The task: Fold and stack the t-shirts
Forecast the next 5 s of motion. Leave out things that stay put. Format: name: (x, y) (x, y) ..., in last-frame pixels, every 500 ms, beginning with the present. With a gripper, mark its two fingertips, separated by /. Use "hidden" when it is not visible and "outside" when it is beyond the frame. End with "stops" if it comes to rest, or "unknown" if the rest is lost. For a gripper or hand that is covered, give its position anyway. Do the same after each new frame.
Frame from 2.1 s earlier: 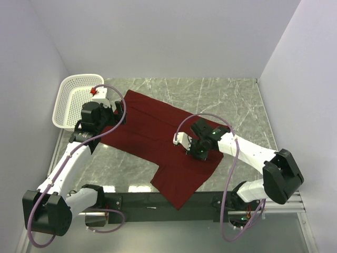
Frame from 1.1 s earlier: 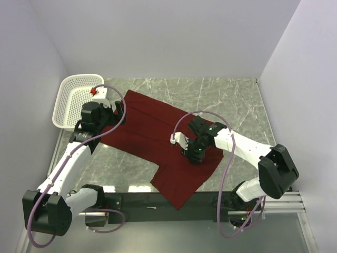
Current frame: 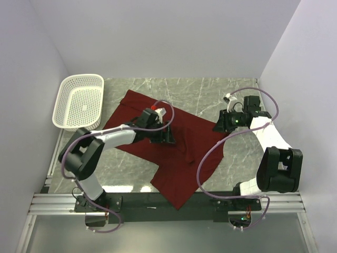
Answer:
robot's left gripper: (164, 142)/(174, 142) (172, 140)/(177, 140) (168, 141)/(174, 141) (169, 141)/(174, 141) (171, 142)/(171, 142) (170, 139)/(170, 139) (167, 137)/(167, 137) (160, 135)/(168, 136) (121, 109)/(141, 110) (112, 121)/(132, 123) (112, 121)/(132, 123)
robot's right gripper: (213, 130)/(216, 128) (212, 129)/(216, 128) (212, 129)/(216, 128) (212, 129)/(216, 128) (212, 129)/(216, 128) (212, 129)/(216, 128) (213, 129)/(216, 128) (213, 129)/(217, 128) (222, 126)/(232, 125) (225, 132)/(234, 134) (224, 130)/(230, 132)

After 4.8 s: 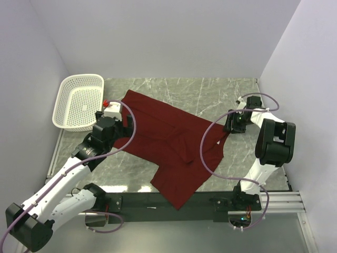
dark red t-shirt: (168, 143) (173, 142) (186, 134) (193, 129) (193, 129) (193, 129) (193, 129) (193, 129) (188, 130) (183, 131) (183, 131)
robot's left gripper: (112, 121)/(132, 123) (113, 122)/(132, 124) (116, 123)/(134, 126) (123, 110)/(140, 110) (124, 106)/(136, 103) (130, 106)/(137, 104) (134, 106)/(138, 105) (137, 107)/(137, 107) (128, 114)/(128, 114) (121, 105)/(132, 102) (106, 111)/(123, 109)
robot's right gripper: (223, 130)/(231, 132) (229, 131)/(229, 132) (239, 105)/(239, 105) (240, 94)/(253, 95) (209, 121)/(219, 115) (209, 126)/(219, 121) (211, 125)/(221, 120) (211, 125)/(221, 120) (212, 125)/(222, 119) (214, 133)/(224, 124) (229, 170)/(229, 153)

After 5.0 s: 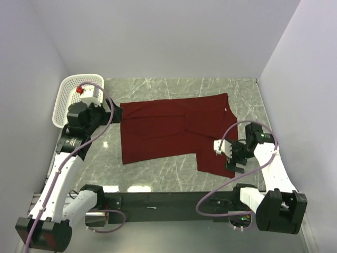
dark red t-shirt: (183, 131) (183, 131) (183, 131) (183, 131) (183, 131) (183, 131) (183, 130) (182, 130) (182, 129) (181, 124) (181, 121)
robot's left gripper: (106, 111)/(123, 109) (114, 134)/(127, 128) (114, 139)/(127, 131) (115, 140)/(129, 134) (116, 141)/(129, 135) (123, 152)/(134, 143) (124, 161)/(130, 154) (121, 166)/(126, 160) (124, 159)/(124, 159) (123, 146)/(123, 146) (122, 138)/(122, 138)
robot's right gripper: (229, 170)/(229, 153) (235, 181)/(231, 165) (232, 178)/(228, 163) (235, 181)/(231, 168) (232, 178)/(231, 172) (230, 171)/(229, 170) (228, 158)/(228, 158) (226, 156)/(226, 156) (229, 155)/(229, 155) (235, 138)/(235, 138) (239, 130)/(239, 130)

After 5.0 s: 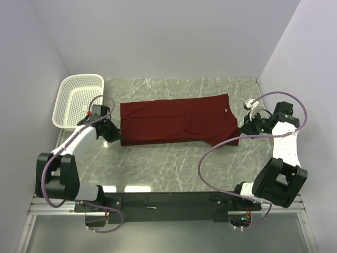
robot's left gripper: (122, 137)/(122, 137) (124, 130)/(124, 130) (124, 127)/(124, 127) (125, 127)/(125, 127) (125, 127)/(125, 127) (124, 129)/(124, 129) (123, 132)/(123, 132) (123, 134)/(123, 134) (123, 126)/(123, 126) (122, 133)/(122, 133) (123, 150)/(123, 150)
robot's right gripper: (239, 129)/(239, 129) (240, 126)/(240, 126) (239, 127)/(239, 127) (239, 125)/(239, 125) (240, 125)/(240, 125) (239, 125)/(239, 125) (237, 118)/(237, 118) (234, 115)/(234, 115) (234, 112)/(234, 112) (237, 118)/(237, 118) (234, 129)/(234, 129)

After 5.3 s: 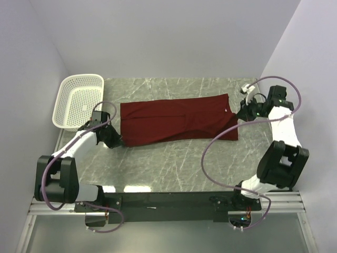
white perforated plastic basket: (78, 102) (78, 102) (78, 102) (78, 102) (78, 102) (78, 100) (79, 95) (79, 93) stops
robot's left gripper: (124, 143)/(124, 143) (125, 144)/(125, 144) (129, 152)/(129, 152) (124, 146)/(124, 146) (125, 141)/(125, 141) (124, 137)/(124, 137) (123, 133)/(123, 133) stops
robot's right gripper: (235, 115)/(235, 115) (231, 115)/(231, 115) (231, 114)/(231, 114) (228, 111)/(228, 111) (225, 106)/(225, 106) (225, 103)/(225, 103) (224, 104)/(224, 104) (223, 101)/(223, 101) (221, 99)/(221, 99) (218, 95)/(218, 95) (218, 94)/(218, 94)

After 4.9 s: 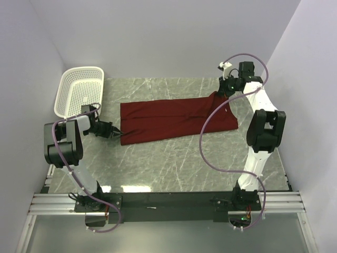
robot's left gripper: (123, 134)/(123, 134) (123, 132)/(123, 132) (122, 129)/(122, 129) (122, 129)/(122, 129) (122, 130)/(122, 129) (119, 133)/(123, 121) (104, 111)/(113, 103) (97, 117)/(110, 110) (97, 117)/(110, 111) (98, 119)/(110, 112) (99, 119)/(111, 112)
robot's right gripper: (218, 93)/(218, 93) (218, 94)/(218, 94) (218, 94)/(218, 94) (218, 94)/(218, 94) (214, 94)/(215, 94) (211, 93)/(218, 90) (204, 108)/(209, 106) (204, 111)/(210, 112) (200, 112)/(205, 114) (193, 100)/(197, 102) (188, 96)/(191, 98)

